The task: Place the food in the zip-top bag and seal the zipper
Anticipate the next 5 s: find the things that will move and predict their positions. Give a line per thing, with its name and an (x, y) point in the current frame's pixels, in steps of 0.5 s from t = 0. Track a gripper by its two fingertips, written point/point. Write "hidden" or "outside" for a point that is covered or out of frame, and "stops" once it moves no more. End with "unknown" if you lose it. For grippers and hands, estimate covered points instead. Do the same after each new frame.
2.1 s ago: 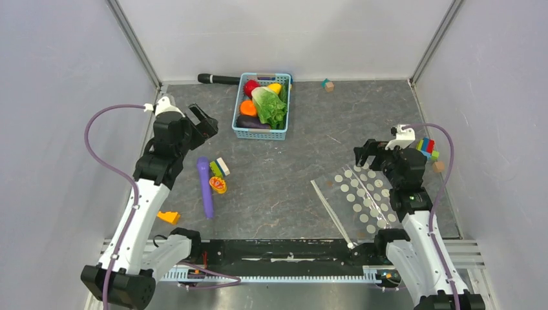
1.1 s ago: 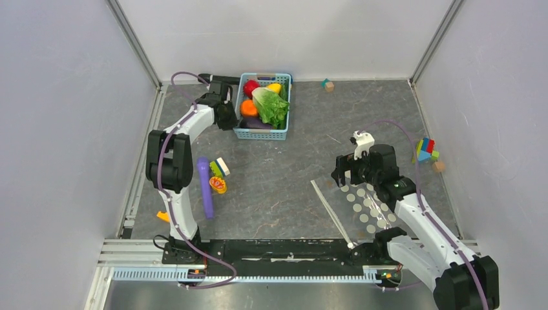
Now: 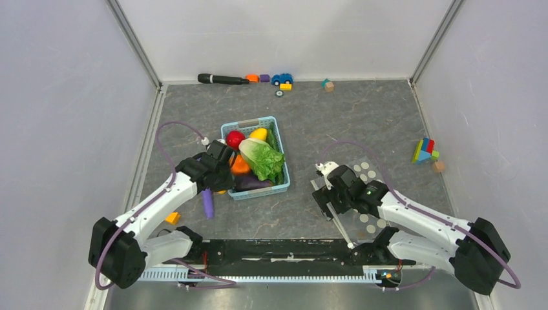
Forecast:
clear polka-dot zip-top bag: (357, 203) (357, 202) (357, 196) (351, 185) (339, 170) (334, 165) stops
left gripper: (232, 182)/(226, 183) (233, 167)/(231, 181) (226, 144)/(236, 175) (248, 138)/(260, 169) (293, 129)/(307, 158) (314, 125)/(321, 157) (316, 129)/(322, 155) (316, 148)/(318, 153) (311, 149)/(311, 155) (306, 151)/(305, 158) (301, 153)/(298, 161)
right gripper: (326, 218)/(338, 211) (332, 217)/(340, 213) (336, 208)/(339, 207) (333, 194)/(337, 193) (331, 180)/(334, 179) (336, 176)/(339, 176) stops

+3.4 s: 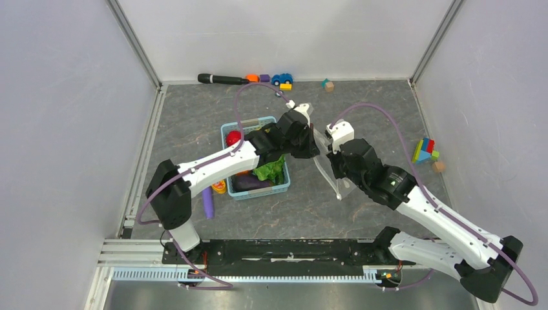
left gripper: (317, 147)/(319, 152) (312, 149)/(312, 155) (307, 151)/(305, 158) (302, 153)/(299, 160) (296, 155)/(292, 163) (291, 157)/(286, 165) (286, 159)/(279, 168) (281, 161)/(273, 171) (276, 163)/(266, 173) (271, 165)/(260, 176) (266, 167)/(253, 179)

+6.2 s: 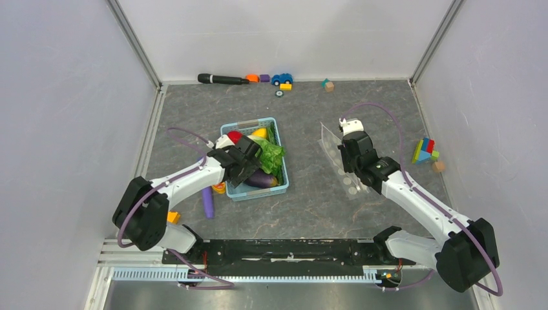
left gripper: (253, 171)/(237, 185) (254, 171)/(237, 185) (254, 171)/(238, 185) (255, 171)/(238, 184) (255, 170)/(238, 184) (256, 165)/(243, 182) (258, 156)/(250, 179) (260, 147)/(258, 176) (266, 164)/(258, 182) (271, 187)/(256, 190) (270, 183)/(260, 187)

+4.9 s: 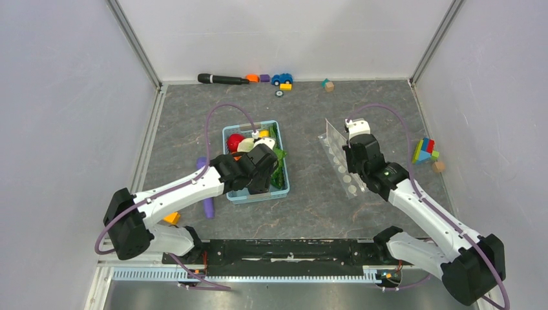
clear polka-dot zip-top bag: (344, 160) (344, 159) (344, 158) (342, 156) (337, 156) (335, 156) (339, 157) (343, 159) (335, 163) (323, 168) (329, 166)
purple eggplant: (259, 183) (283, 166) (307, 149) (324, 135) (326, 131) (323, 140) (322, 145) (324, 141) (325, 141) (325, 153) (319, 162)
left gripper: (266, 188)/(255, 190) (284, 166)/(277, 174) (301, 145)/(299, 158) (313, 129)/(315, 145) (314, 126)/(316, 140) (312, 132)/(314, 147) (313, 135)/(314, 148) (318, 132)/(317, 142) (321, 135)/(320, 145) (321, 148)/(319, 161) (318, 156)/(314, 172)
right gripper: (349, 170)/(353, 170) (348, 170)/(352, 170) (347, 170)/(351, 170) (346, 170)/(349, 170) (344, 170)/(347, 169) (342, 169)/(346, 168) (340, 164)/(343, 166) (335, 160)/(338, 163) (330, 159)/(332, 163) (328, 153)/(331, 156) (332, 149)/(334, 153)

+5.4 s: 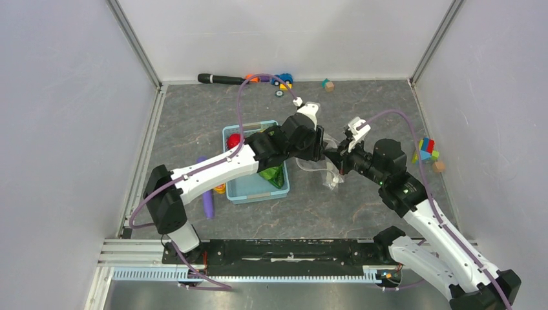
clear polka-dot zip-top bag: (324, 160) (322, 161) (339, 161) (339, 160) (336, 157) (335, 149) (332, 150) (336, 156) (339, 158) stops
purple eggplant: (319, 150) (320, 148) (346, 159) (344, 158) (334, 152) (329, 144) (324, 153) (325, 162) (328, 165) stops
left gripper: (324, 141)/(321, 158) (319, 135)/(315, 152) (323, 120)/(327, 151) (324, 121)/(326, 149) (316, 134)/(315, 144) (317, 130)/(314, 135) (320, 131)/(317, 135) (332, 112)/(327, 143) (279, 119)/(284, 150) (256, 130)/(265, 157) (290, 170)/(275, 185)
right gripper: (326, 152)/(328, 155) (326, 157)/(328, 160) (344, 153)/(346, 157) (346, 154)/(348, 157) (353, 158)/(355, 161) (355, 158)/(358, 161) (351, 154)/(354, 157) stops

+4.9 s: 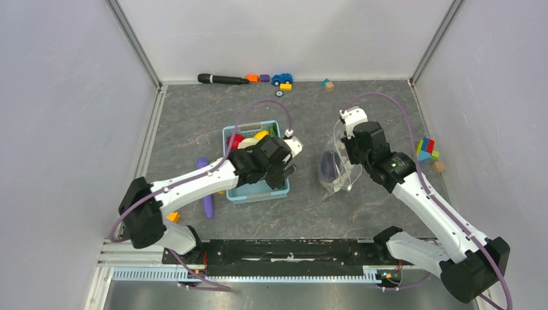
clear polka-dot zip-top bag: (339, 160) (340, 163) (341, 167) (341, 167) (340, 165) (338, 165) (331, 159) (323, 165) (321, 168) (320, 170) (319, 173)
purple eggplant: (330, 166) (330, 166) (331, 168) (331, 168) (330, 169) (328, 170) (323, 162) (319, 166) (317, 170) stops
green lettuce head: (265, 163) (265, 163) (265, 163) (262, 163) (260, 162) (263, 142) (294, 112) (316, 113) (320, 126) (319, 137) (311, 142)
left gripper: (292, 170)/(277, 187) (280, 170)/(264, 175) (279, 172)/(260, 173) (274, 165)/(260, 165) (270, 159)/(262, 159) (272, 139)/(266, 142) (287, 110)/(285, 114) (303, 112)/(301, 116) (308, 123)/(306, 127) (309, 131)/(307, 135) (302, 137)/(301, 140)
right gripper: (348, 156)/(350, 158) (348, 158)/(351, 160) (350, 161)/(353, 163) (350, 161)/(353, 164) (350, 161)/(353, 164) (348, 162)/(351, 164) (340, 152)/(343, 155) (331, 149)/(334, 152) stops

